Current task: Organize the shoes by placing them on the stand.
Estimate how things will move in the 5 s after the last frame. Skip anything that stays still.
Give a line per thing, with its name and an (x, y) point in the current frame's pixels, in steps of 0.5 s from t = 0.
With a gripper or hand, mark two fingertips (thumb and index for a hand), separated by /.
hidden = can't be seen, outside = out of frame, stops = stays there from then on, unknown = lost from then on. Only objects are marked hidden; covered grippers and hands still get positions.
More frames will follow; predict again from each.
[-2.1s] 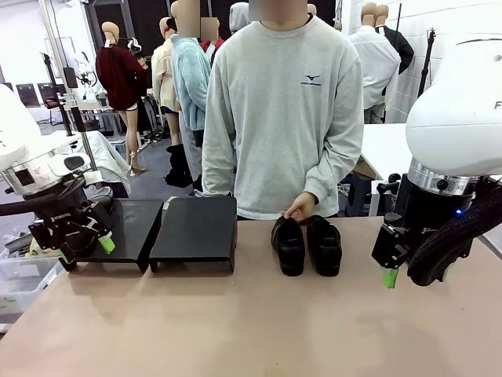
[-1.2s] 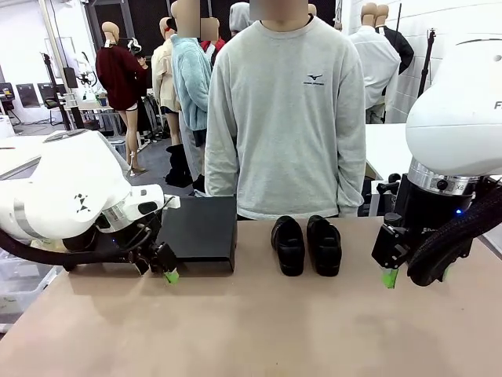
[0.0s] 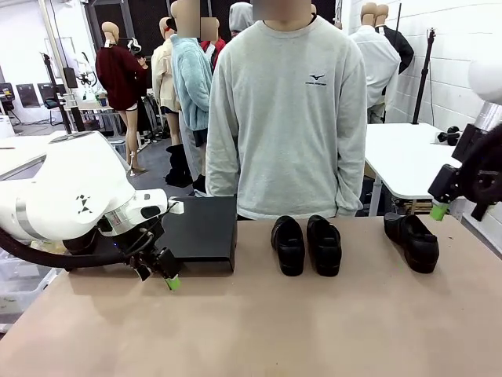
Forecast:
black leather shoe: (324, 245) (324, 245) (324, 245) (324, 244) (324, 240) (321, 218) (314, 187) (305, 157) (299, 139) (295, 139) (291, 139)
hand on the right: outside outside (324, 209)/(319, 216) (320, 215)/(316, 214) (318, 206)/(325, 214) (321, 186)/(314, 198) (322, 165)/(296, 181) (319, 149)/(287, 160) (317, 139)/(282, 147) (314, 139)/(278, 146) (310, 138)/(275, 146)
robot's right gripper: (476, 220)/(434, 219) (454, 210)/(415, 204) (441, 202)/(404, 199) (428, 207)/(395, 205) (419, 215)/(389, 213) (418, 215)/(388, 213) (418, 215)/(388, 213) (417, 217)/(386, 215) (413, 226)/(381, 226) (413, 238)/(381, 239) (405, 239)/(384, 240)

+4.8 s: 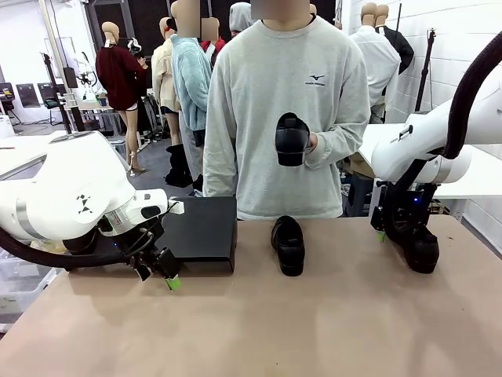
dark brown leather shoe: (413, 242) (414, 239) (415, 236) (419, 234) (431, 232) (419, 237) (379, 266) (360, 284) (342, 302) (329, 314) (325, 318)
black leather shoe: (292, 139) (290, 139) (288, 139) (286, 138) (285, 134) (284, 131) (284, 132) (286, 134) stops
wooden shoe brush: hidden hidden hidden (271, 107) (275, 109) (275, 104) (276, 106) (277, 103) (278, 101) (269, 104) (260, 119)
hand on the left: outside outside outside (267, 100)/(282, 96) (270, 104)/(284, 102) (270, 100)/(283, 99) (271, 100)/(285, 97) (272, 99)/(285, 97) (273, 98)/(285, 96) (262, 104)/(275, 105) (256, 106)/(262, 118)
hand on the right: (311, 138)/(276, 146) (308, 139)/(274, 146) (306, 139)/(271, 146) (304, 139)/(269, 145) (302, 136)/(268, 143) (301, 135)/(268, 141) (301, 133)/(269, 141) (303, 135)/(270, 141) (306, 137)/(272, 140) (307, 138)/(273, 140) outside
robot's right gripper: (408, 238)/(380, 240) (400, 241)/(390, 241) (397, 241)/(397, 241) (406, 224)/(406, 224) (415, 225)/(415, 225) (406, 229)/(406, 229) (364, 266)/(364, 266) (337, 295)/(337, 295) (317, 306)/(317, 306) (320, 308)/(310, 310) (325, 298)/(290, 298)

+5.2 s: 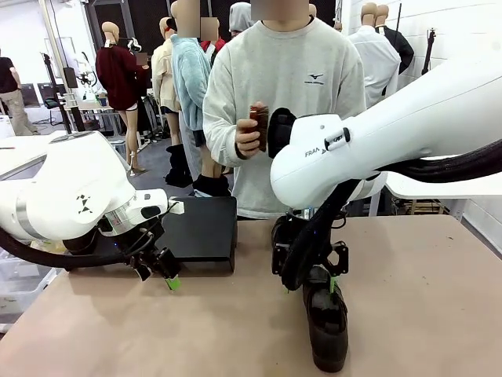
black leather shoe: (285, 134) (290, 138) (283, 134) (292, 141) (291, 144) (291, 145) (290, 142) (287, 138) (291, 139) stops
wooden shoe brush: (258, 127) (271, 112) (257, 126) (271, 113) (274, 113) (274, 115) (270, 113) (294, 115) (301, 115) stops
hand on the left: (257, 104)/(257, 123) (266, 100)/(277, 104) (256, 103)/(259, 123) (268, 100)/(278, 108) (270, 104)/(281, 112) (269, 108)/(280, 117) (262, 107)/(272, 112) (289, 107)/(303, 110) (299, 108)/(312, 117) (299, 103)/(311, 111) (298, 104)/(311, 111)
robot's left gripper: (174, 287)/(148, 277) (174, 287)/(148, 277) (174, 287)/(148, 277) (176, 287)/(149, 277) (242, 303)/(206, 294) (256, 302)/(218, 294) (306, 309)/(263, 297) (326, 302)/(281, 300) (328, 312)/(284, 312) (318, 323)/(282, 322) (322, 333)/(306, 332)
robot's right gripper: (329, 291)/(286, 291) (331, 291)/(285, 289) (336, 276)/(290, 276) (419, 246)/(370, 244) (460, 257)/(412, 242) stops

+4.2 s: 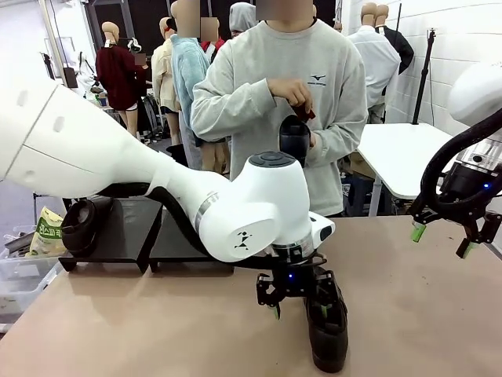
dark brown leather shoe: (325, 318) (328, 324) (330, 329) (333, 335) (268, 280) (175, 214) (158, 211) (130, 189) (112, 192) (111, 197) (118, 202)
black leather shoe: (294, 141) (293, 141) (293, 141) (292, 141) (301, 145) (297, 140) (292, 132) (291, 133) stops
wooden shoe brush: (300, 108) (300, 110) (300, 112) (300, 115) (299, 104) (296, 96) (288, 126) (269, 178) (270, 190) (268, 167) (266, 85)
hand on the left: (299, 102)/(311, 111) (298, 103)/(311, 111) (298, 104)/(311, 111) (297, 105)/(311, 111) (298, 100)/(311, 110) (290, 87)/(303, 91) (279, 115)/(290, 119) (272, 169)/(274, 185) (273, 181)/(274, 197) (266, 155)/(268, 170) (255, 81)/(267, 91)
robot's left gripper: (324, 316)/(281, 315) (321, 327)/(293, 325) (320, 335)/(313, 334) (320, 345)/(318, 345) (253, 293)/(251, 293) (145, 231)/(143, 231) (139, 229)/(137, 229) (104, 198)/(102, 198) (90, 201)/(88, 201) (95, 211)/(94, 212) (100, 215)/(99, 215)

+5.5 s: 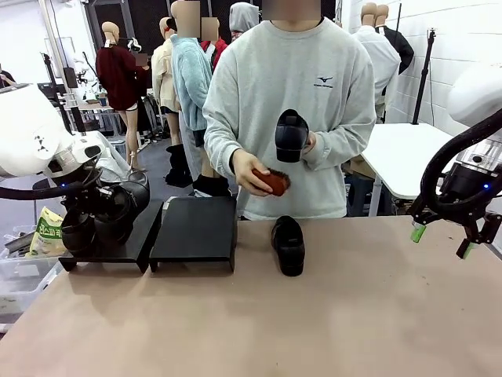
dark brown leather shoe: (122, 208) (122, 213) (122, 218) (123, 219) stops
black leather shoe: (292, 136) (296, 141) (298, 141) (290, 137) (301, 144) (295, 142) (295, 139) (296, 142) (296, 146) (309, 151) (320, 156)
wooden shoe brush: (271, 181) (266, 170) (264, 171) (282, 177) (243, 173) (289, 179) (271, 184) (250, 166) (233, 144) (260, 170) (263, 174)
hand on the left: (268, 172)/(271, 191) (261, 162)/(267, 178) (257, 163)/(264, 180) (273, 177)/(286, 190) (232, 168)/(247, 185) (283, 179)/(290, 191) (262, 187)/(271, 197) (240, 171)/(252, 180) (222, 150)/(238, 158) (252, 167)/(262, 185) (256, 170)/(265, 187)
hand on the right: (310, 138)/(277, 144) (314, 140)/(280, 147) (316, 141)/(282, 148) (309, 139)/(276, 144) (319, 141)/(285, 148) (313, 139)/(280, 147) (313, 138)/(280, 146) (314, 140)/(281, 147) (315, 141)/(282, 150) (326, 144)/(290, 157) (336, 148)/(300, 160)
robot's left gripper: (105, 221)/(103, 221) (107, 225)/(105, 225) (106, 231)/(105, 231) (109, 232)/(107, 232) (115, 228)/(104, 229) (124, 219)/(99, 222) (125, 218)/(96, 221) (125, 218)/(96, 221) (127, 215)/(98, 218) (135, 203)/(105, 201) (171, 278)/(145, 270)

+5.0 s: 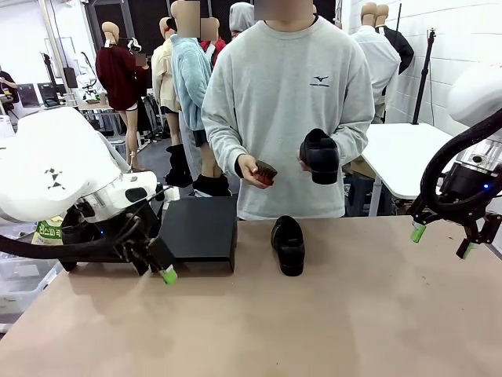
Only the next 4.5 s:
black leather shoe: (320, 156) (323, 184) (325, 212) (328, 240) (331, 241) stops
hand on the right: (336, 148)/(300, 160) (331, 170)/(312, 181) (327, 192)/(324, 202) (322, 214)/(336, 222) (325, 216)/(338, 222) (330, 215)/(331, 213) outside outside outside outside
robot's left gripper: (171, 278)/(145, 270) (163, 285)/(138, 277) stops
robot's right gripper: (459, 258)/(413, 241) (459, 258)/(413, 241) (456, 250)/(410, 236) (461, 255)/(412, 244) (460, 255)/(411, 245) (459, 254)/(410, 247) (447, 252)/(399, 247) (393, 242)/(351, 240) (330, 220)/(293, 220) (329, 218)/(291, 217)

